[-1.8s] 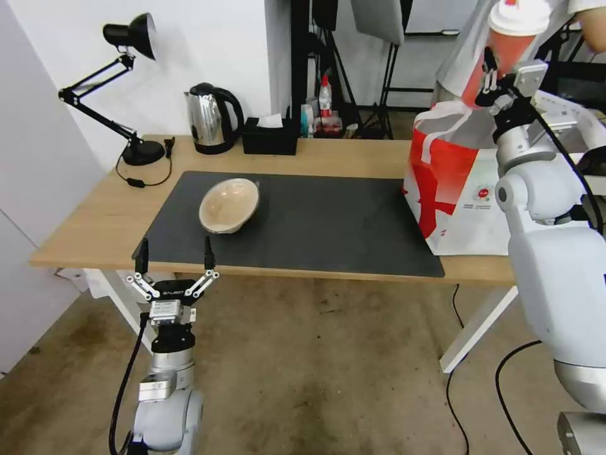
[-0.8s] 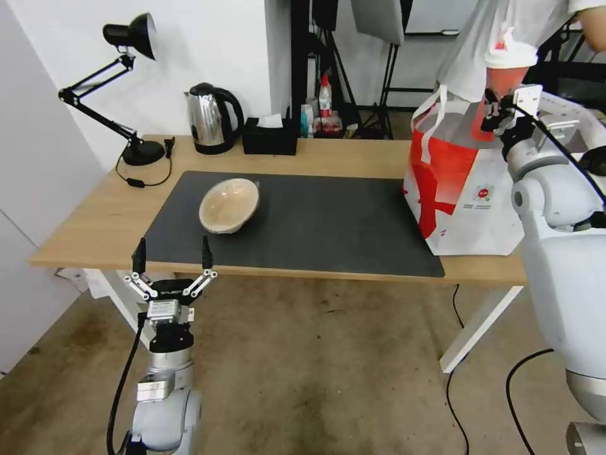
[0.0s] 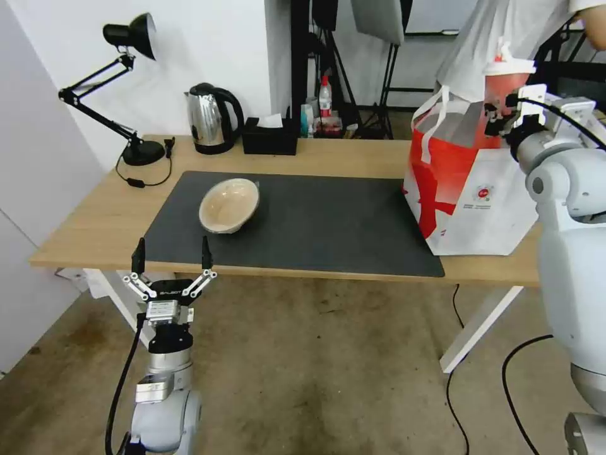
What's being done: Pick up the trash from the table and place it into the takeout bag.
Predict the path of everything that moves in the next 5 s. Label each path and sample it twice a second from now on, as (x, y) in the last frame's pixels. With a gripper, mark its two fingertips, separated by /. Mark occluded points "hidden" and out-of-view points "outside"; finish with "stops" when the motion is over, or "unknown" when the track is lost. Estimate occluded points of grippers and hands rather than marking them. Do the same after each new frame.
red cup with white lid: (501, 103) (501, 106) (491, 130) hidden hidden hidden hidden hidden hidden hidden hidden
robot's left gripper: (144, 240)/(204, 238) (143, 239)/(203, 237) (143, 238)/(203, 236) (142, 238)/(202, 236) (141, 238)/(202, 236) (141, 237)/(202, 236) (145, 237)/(206, 235) (151, 237)/(211, 236) (152, 239)/(212, 238) (151, 241)/(210, 240) (158, 241)/(216, 240)
robot's right gripper: (492, 104)/(489, 104) (498, 102)/(487, 103) (516, 101)/(477, 107) (523, 102)/(470, 110) (525, 101)/(472, 110) (542, 58)/(479, 70) (530, 67)/(458, 83) (519, 118)/(447, 126) (489, 168)/(420, 174) (460, 203)/(400, 207) (454, 223)/(397, 226)

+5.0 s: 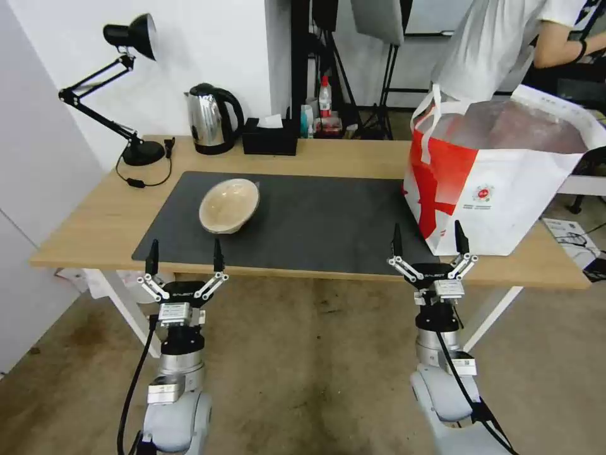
robot's left gripper: (158, 241)/(216, 240) (158, 241)/(216, 240) (158, 238)/(216, 237) (165, 228)/(221, 228) (184, 210)/(236, 218) (199, 202)/(245, 218) (203, 201)/(246, 222) (200, 201)/(241, 224) (203, 208)/(241, 232) (198, 213)/(234, 235) (196, 215)/(231, 236)

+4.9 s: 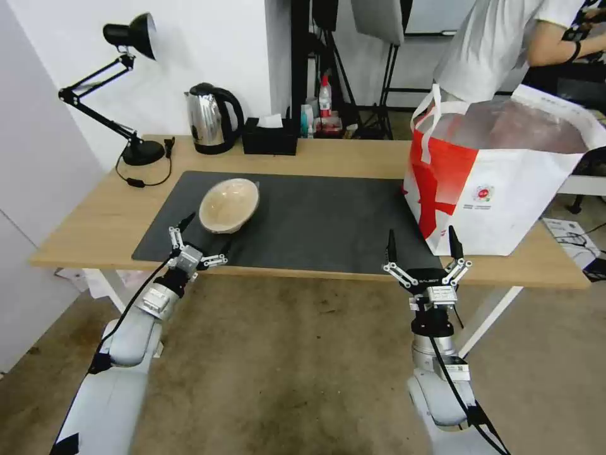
beige disposable bowl: (229, 206) (229, 205) (228, 204) (228, 204) (227, 203) (221, 202) (213, 201) (216, 188) (222, 153) (238, 121) (283, 88)
robot's left gripper: (195, 214)/(231, 236) (197, 213)/(232, 234) (195, 209)/(230, 230) (197, 208)/(232, 228) (201, 207)/(233, 227) (209, 211)/(224, 219) (213, 217)/(213, 217) (210, 210)/(210, 210) (214, 178)/(214, 178) (222, 147)/(223, 147) (260, 115)/(261, 115)

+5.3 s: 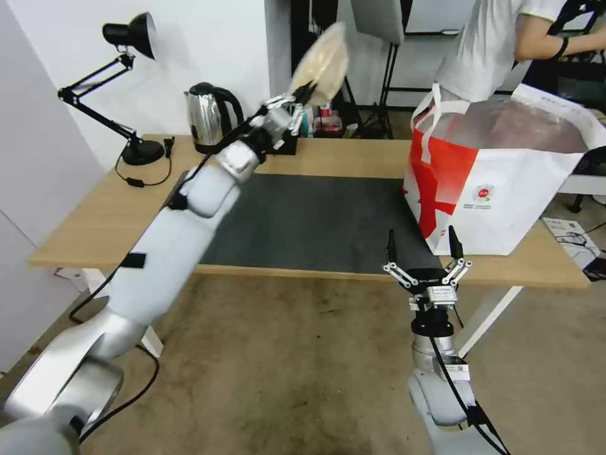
beige disposable bowl: (321, 66) (376, 52) (453, 46) (457, 67) (449, 93) (441, 100) hidden hidden hidden hidden hidden
robot's left gripper: (313, 83)/(313, 84) (370, 66)/(370, 66) (443, 60)/(443, 60) (447, 82)/(447, 82) (441, 107)/(441, 107) (435, 116)/(435, 116) (434, 111)/(436, 116) (433, 94)/(448, 118) (428, 67)/(454, 109) outside/(387, 34) (198, 47)/(253, 65)

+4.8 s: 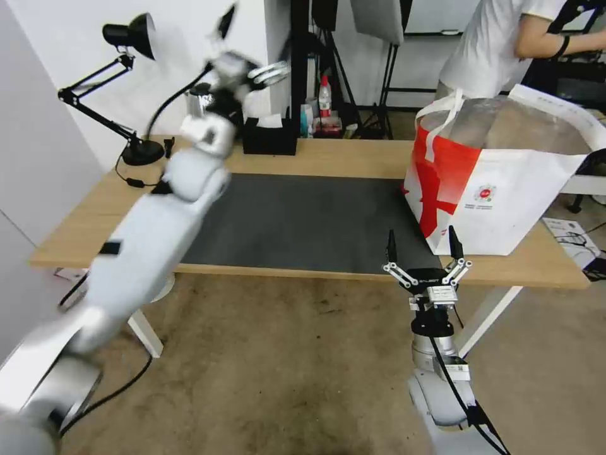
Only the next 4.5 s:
robot's left gripper: (240, 4)/(295, 30) (173, 102)/(229, 113) (158, 169)/(215, 174) (180, 220)/(234, 222) stops

